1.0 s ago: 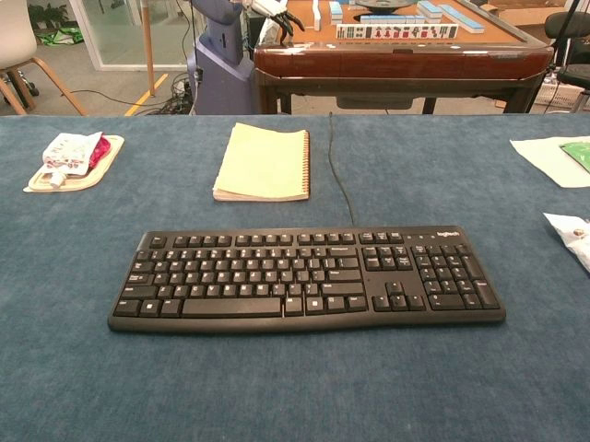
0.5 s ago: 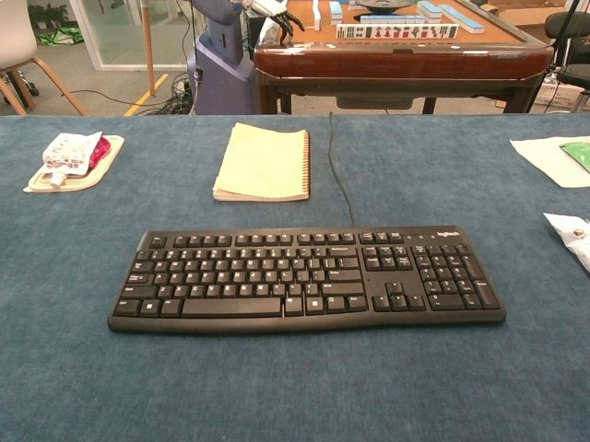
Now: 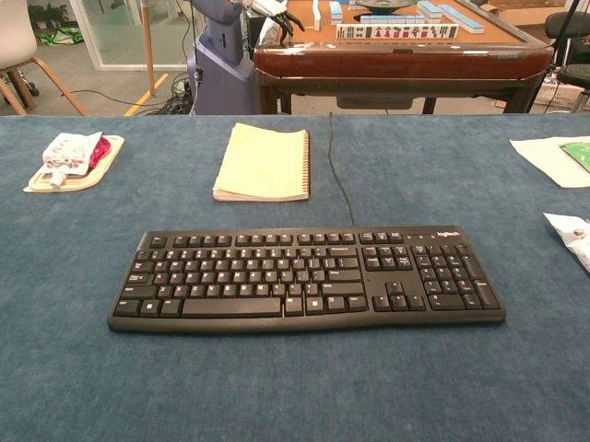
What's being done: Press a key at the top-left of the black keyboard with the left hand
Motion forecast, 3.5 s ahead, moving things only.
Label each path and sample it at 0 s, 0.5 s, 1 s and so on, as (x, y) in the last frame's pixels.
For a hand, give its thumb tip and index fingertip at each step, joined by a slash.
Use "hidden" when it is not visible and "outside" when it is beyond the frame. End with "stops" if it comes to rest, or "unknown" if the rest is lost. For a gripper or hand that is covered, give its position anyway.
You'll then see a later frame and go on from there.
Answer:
left robot hand: outside (3, 227)/(88, 196) (78, 265)/(159, 238) (100, 283)/(172, 261) (96, 293)/(165, 272) (93, 299)/(162, 280) (91, 272)/(160, 250) (20, 192)/(77, 124)

